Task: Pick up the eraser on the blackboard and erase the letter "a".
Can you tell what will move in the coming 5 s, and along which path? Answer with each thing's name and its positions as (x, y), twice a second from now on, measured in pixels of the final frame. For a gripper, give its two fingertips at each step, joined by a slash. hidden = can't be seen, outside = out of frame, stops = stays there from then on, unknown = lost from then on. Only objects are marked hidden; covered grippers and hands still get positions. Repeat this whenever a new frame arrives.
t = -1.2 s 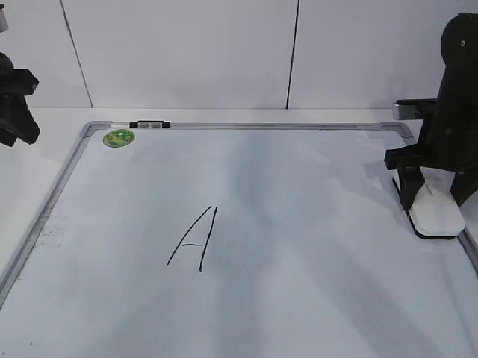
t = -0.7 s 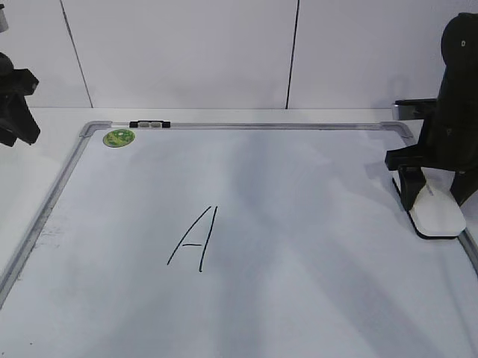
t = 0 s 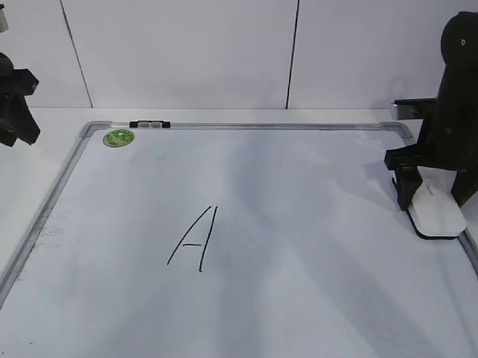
left gripper: (11, 146)/(31, 144) (10, 143)/(30, 141) (9, 140)/(29, 138) (1, 118)/(9, 116) outside outside outside outside outside outside outside
right gripper: (403, 210)/(459, 207) (406, 183)/(461, 181) (409, 156)/(462, 156) (419, 120)/(471, 123) (445, 68)/(477, 73) outside outside outside outside outside outside

